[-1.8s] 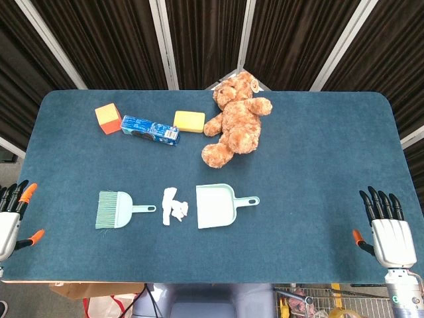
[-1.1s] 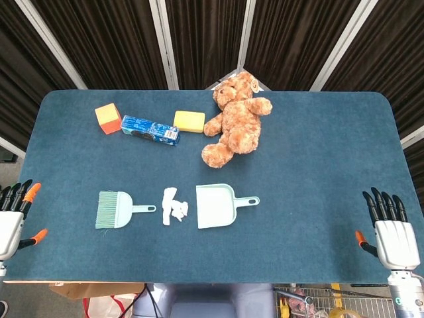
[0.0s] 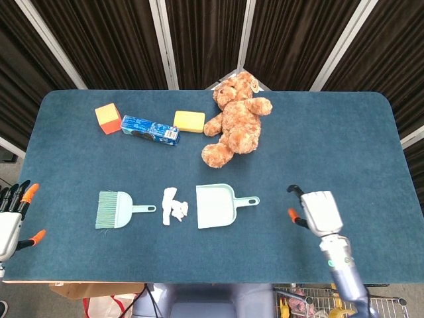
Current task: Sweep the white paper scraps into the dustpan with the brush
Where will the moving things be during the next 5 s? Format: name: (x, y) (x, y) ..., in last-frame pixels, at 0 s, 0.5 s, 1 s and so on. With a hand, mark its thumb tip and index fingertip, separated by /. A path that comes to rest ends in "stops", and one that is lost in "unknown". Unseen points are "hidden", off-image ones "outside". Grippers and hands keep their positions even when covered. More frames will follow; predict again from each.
left robot hand: (44, 231)/(38, 184) (42, 232)/(35, 185) (43, 231)/(35, 185) (44, 231)/(36, 184) (46, 231)/(39, 185) (49, 230)/(42, 183) (64, 214)/(61, 181) (95, 207)/(95, 186) (119, 210)/(120, 194) (131, 214)/(133, 199) (136, 215)/(138, 202)
right robot hand: (290, 210)/(288, 190) (256, 209)/(253, 192) (253, 209)/(249, 191) (250, 208)/(248, 191) (250, 207)/(249, 194) (249, 205)/(247, 194) (249, 205)/(248, 193) (252, 203)/(250, 192) stops

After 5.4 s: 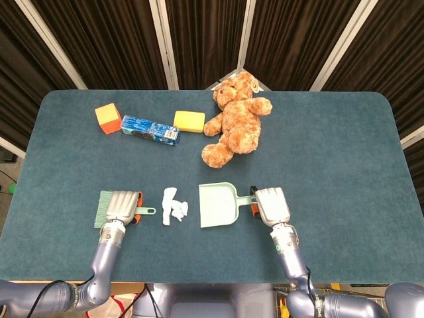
mint green hand brush: (121, 210) (129, 204) (151, 200) (170, 202) (188, 203) (198, 198) (182, 189) (190, 191) (212, 194) (220, 193) (209, 188)
mint green dustpan: (225, 204) (227, 204) (227, 204) (227, 204) (227, 204) (230, 202) (231, 203) (233, 203) (236, 203) stops
long white paper scrap: (168, 205) (168, 205) (168, 205) hidden hidden (200, 203) (199, 202) (202, 203) (213, 205) (223, 207) (220, 207)
crumpled white paper scrap: (180, 210) (180, 210) (180, 210) hidden hidden (213, 204) (213, 204) (214, 204) (223, 203) (234, 200) (233, 199)
left robot hand: (138, 216)/(140, 205) (144, 211)/(146, 201) (162, 207)/(162, 196) (181, 207)/(181, 197) (201, 208)/(200, 198) (209, 204)/(209, 193) (189, 198)/(189, 186) (196, 199)/(197, 188) (217, 205)/(219, 194) (224, 208)/(227, 196) (212, 203)/(214, 191)
right robot hand: (253, 205)/(252, 194) (254, 205)/(253, 194) (254, 204)/(253, 193) (254, 204)/(253, 193) (255, 203)/(253, 193) (258, 202)/(256, 192) (260, 203)/(258, 192) (261, 203)/(260, 193) (264, 203)/(262, 193) stops

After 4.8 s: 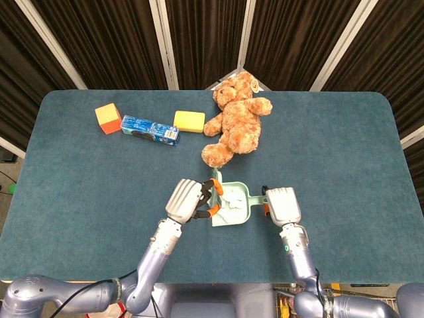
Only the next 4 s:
mint green hand brush: (216, 190) (198, 185) (213, 190) (221, 184) (210, 176) (181, 169) (156, 181) (161, 199) (162, 201)
long white paper scrap: (221, 207) (218, 207) (224, 207) (233, 209) stops
crumpled white paper scrap: (234, 199) (233, 199) (234, 200) (241, 200) stops
left robot hand: (219, 206)/(221, 194) (202, 199)/(204, 187) (217, 203)/(219, 191) (225, 198)/(227, 187) (212, 193)/(215, 180) (184, 187)/(188, 175) (151, 197)/(159, 178) (129, 216)/(138, 182) (99, 229)/(101, 186)
right robot hand: (266, 204)/(264, 193) (264, 205)/(262, 195) (264, 205)/(263, 195) (269, 206)/(268, 195) (275, 207)/(272, 187) (289, 205)/(285, 174) (312, 200)/(311, 169) (329, 203)/(330, 170) (345, 212)/(348, 178)

